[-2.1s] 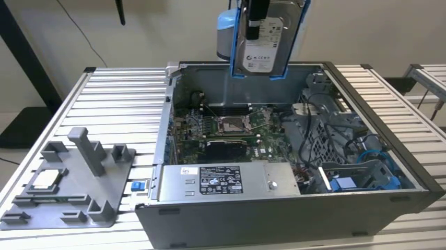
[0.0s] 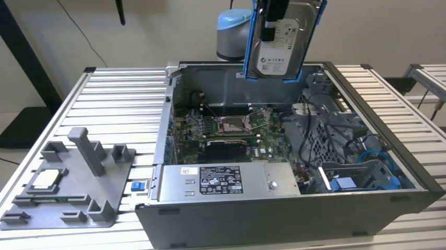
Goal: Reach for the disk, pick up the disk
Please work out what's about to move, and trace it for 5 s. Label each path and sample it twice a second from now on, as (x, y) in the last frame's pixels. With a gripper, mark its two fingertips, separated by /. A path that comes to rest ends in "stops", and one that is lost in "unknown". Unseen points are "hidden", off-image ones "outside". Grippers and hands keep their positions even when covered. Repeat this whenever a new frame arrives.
hard disk in blue caddy: (283, 39) (283, 39) (284, 40) (285, 41) (286, 44) (288, 46) (290, 49) (292, 51) (294, 54) (296, 58) (298, 61)
gripper: (264, 38)/(264, 38) (264, 38)/(264, 38) (264, 38)/(264, 38) (265, 39)/(265, 39) (266, 42)/(266, 42) (268, 44)/(268, 44) (269, 46)/(269, 46) (270, 49)/(270, 49) (272, 52)/(272, 52) (274, 55)/(274, 55) (276, 59)/(276, 59)

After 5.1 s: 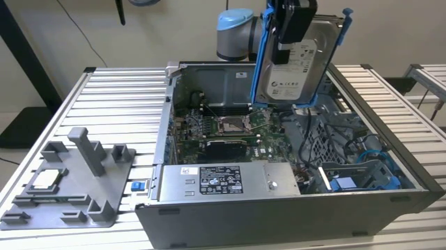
hard disk in blue caddy: (299, 62) (302, 65) (305, 70) (308, 74) (311, 79) (315, 83) (318, 88) (321, 93) (325, 97) (328, 99) (332, 100)
gripper: (276, 59)/(276, 59) (278, 64)/(278, 64) (281, 68)/(281, 68) (283, 73)/(283, 73) (286, 77)/(286, 77) (288, 82)/(288, 82) (291, 88)/(291, 88) (294, 92)/(294, 92) (296, 97)/(296, 97) (298, 99)/(298, 99) (304, 99)/(304, 99)

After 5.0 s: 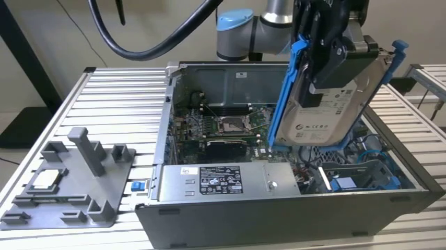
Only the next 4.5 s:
hard disk in blue caddy: (332, 100) (341, 99) (343, 99) (347, 99) (358, 99) (374, 99) (390, 101) (401, 105) (410, 115) (416, 122)
gripper: (304, 99)/(304, 99) (312, 98)/(312, 98) (313, 98)/(313, 98) (315, 98)/(315, 98) (328, 98)/(328, 98) (345, 98)/(345, 98) (361, 100)/(361, 100) (373, 107)/(373, 107) (382, 116)/(382, 116) (387, 121)/(387, 121)

